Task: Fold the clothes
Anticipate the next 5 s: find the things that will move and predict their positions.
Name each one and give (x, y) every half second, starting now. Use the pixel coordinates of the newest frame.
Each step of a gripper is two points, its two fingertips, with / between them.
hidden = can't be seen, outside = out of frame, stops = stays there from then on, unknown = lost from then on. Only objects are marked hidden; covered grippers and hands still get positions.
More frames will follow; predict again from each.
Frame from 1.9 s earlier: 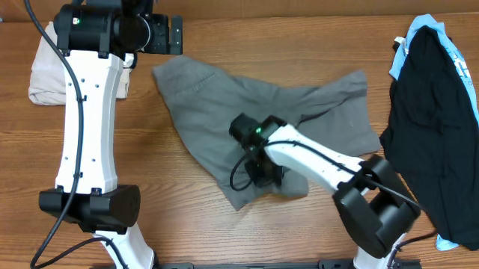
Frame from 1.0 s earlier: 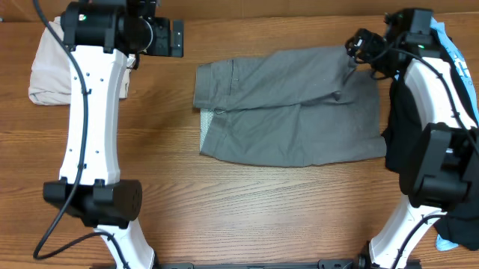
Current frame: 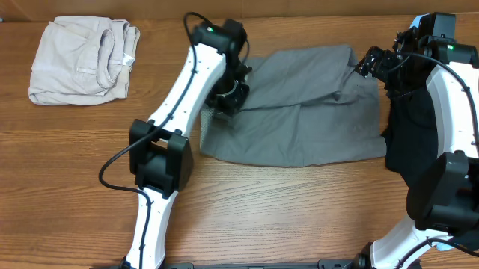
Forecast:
grey shorts: (290, 111) (290, 111) (282, 111) (269, 112) (254, 113) (247, 117) stops
robot's left gripper: (232, 114)/(232, 114) (224, 141)/(225, 141) (205, 132)/(205, 132) (197, 126)/(197, 126) (180, 123)/(180, 123) (165, 116)/(165, 116) (158, 81)/(179, 83) (160, 68)/(183, 70) (163, 68)/(182, 70) (163, 82)/(185, 83) (150, 87)/(172, 84)
robot's right gripper: (355, 69)/(385, 86) (355, 72)/(385, 88) (339, 101)/(368, 117) (321, 135)/(346, 149) (305, 144)/(328, 155) (302, 160)/(323, 170) (296, 134)/(321, 139) (288, 117)/(309, 120) (294, 104)/(298, 105) stops

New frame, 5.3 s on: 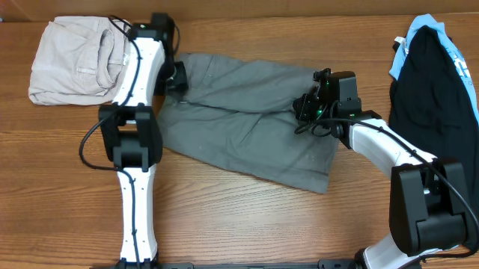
grey shorts: (245, 118) (248, 120) (253, 117) (260, 111) (268, 104) (273, 105) (277, 103) stops
robot's left gripper: (166, 95)/(182, 91) (176, 87)/(176, 87) (172, 62)/(172, 62) (189, 31)/(189, 31) (216, 13)/(217, 13) outside (167, 15)/(212, 20) (148, 40)/(196, 44) (141, 53)/(185, 55) (161, 75)/(197, 79) (163, 92)/(195, 95)
robot's right gripper: (294, 104)/(296, 104) (301, 109)/(301, 109) (321, 138)/(321, 138) (341, 114)/(341, 114) (351, 64)/(353, 64) (369, 39)/(402, 58) (345, 100)/(378, 116) (322, 153)/(355, 170) (303, 164)/(332, 183) (286, 170)/(317, 187) (282, 176)/(314, 192)

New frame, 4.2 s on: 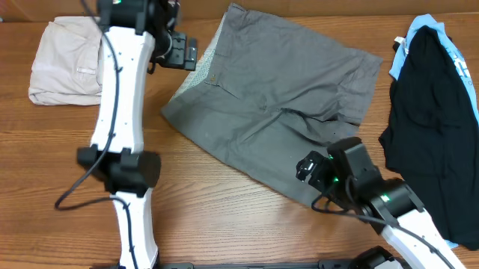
grey shorts: (277, 103) (277, 103) (277, 103) (277, 103) (277, 103) (277, 103) (277, 103) (276, 99) (274, 95) (266, 94) (254, 106)
robot's left gripper: (152, 63)/(192, 66) (163, 80)/(197, 85) (162, 97)/(191, 98) (148, 81)/(179, 79) (130, 63)/(170, 59) (145, 80)/(180, 76) (160, 110)/(188, 105) (178, 116)/(179, 116) (177, 110)/(177, 110) (163, 76)/(163, 76) (151, 96)/(151, 96)
robot's right gripper: (298, 167)/(328, 186) (283, 173)/(313, 189) (282, 182)/(314, 199) (283, 197)/(312, 214) (282, 199)/(313, 218) (284, 195)/(315, 212) (284, 199)/(315, 215) (293, 197)/(313, 208) (317, 190)/(318, 190) (331, 185)/(331, 185) (345, 193)/(345, 193)

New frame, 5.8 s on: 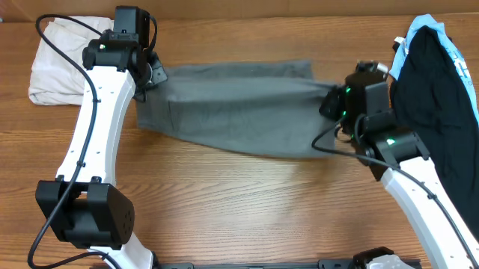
grey shorts: (237, 108) (233, 102) (228, 98) (223, 96) (222, 96) (225, 98) (240, 107) (265, 116) stops
robot's left gripper: (144, 80)/(144, 80) (146, 68)/(146, 68) (138, 55)/(167, 39) (128, 71)/(166, 62) (131, 72)/(168, 64) (135, 73)/(173, 65) (140, 73)/(178, 66) (154, 72)/(192, 68) (169, 70)/(205, 75) (170, 91)/(200, 99) (178, 101)/(204, 107)
robot's right gripper: (335, 90)/(335, 90) (316, 73)/(316, 73) (299, 51)/(329, 59) (289, 85)/(319, 90) (276, 112)/(304, 113) (280, 122)/(310, 125) (298, 131)/(329, 140) (322, 137)/(352, 151) (318, 113)/(349, 126) (307, 128)/(338, 136) (306, 129)/(336, 137)

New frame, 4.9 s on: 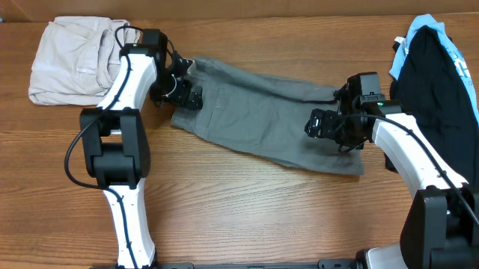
grey shorts: (266, 117) (267, 118) (268, 118) (256, 116) (245, 113) (250, 116) (272, 125) (279, 127) (281, 125) stops
robot's left gripper: (175, 101)/(202, 106) (189, 104)/(201, 107) (197, 110)/(198, 110) (184, 94)/(185, 94) (175, 82)/(176, 83) (193, 83)/(194, 83) (259, 98)/(260, 98) (284, 99)/(286, 101) (283, 104)/(311, 115) (272, 116)/(298, 130) (263, 128)/(287, 143)
robot's right gripper: (306, 129)/(337, 137) (306, 127)/(336, 135) (306, 127)/(336, 135) (307, 127)/(332, 134) (317, 123)/(317, 123) (309, 137)/(309, 137) (308, 136)/(308, 136) (307, 135)/(307, 135) (347, 106)/(357, 117) (350, 107)/(366, 124) (349, 111)/(370, 129)

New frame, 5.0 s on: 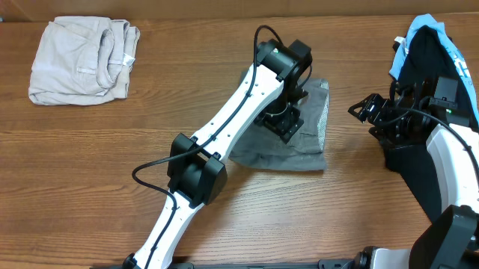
grey shorts: (281, 123) (281, 123) (267, 111) (240, 84) (239, 84) (239, 84) (239, 84) (239, 85) (236, 84) (232, 72) (229, 62)
robot's left gripper: (263, 128)/(287, 143) (250, 145)/(272, 159) (226, 138)/(249, 153) (185, 91)/(212, 104) (230, 73)/(258, 94) (236, 97)/(259, 119) (243, 112)/(261, 136) (241, 122)/(257, 146) (243, 124)/(244, 125) (243, 105)/(244, 106) (234, 82)/(235, 83)

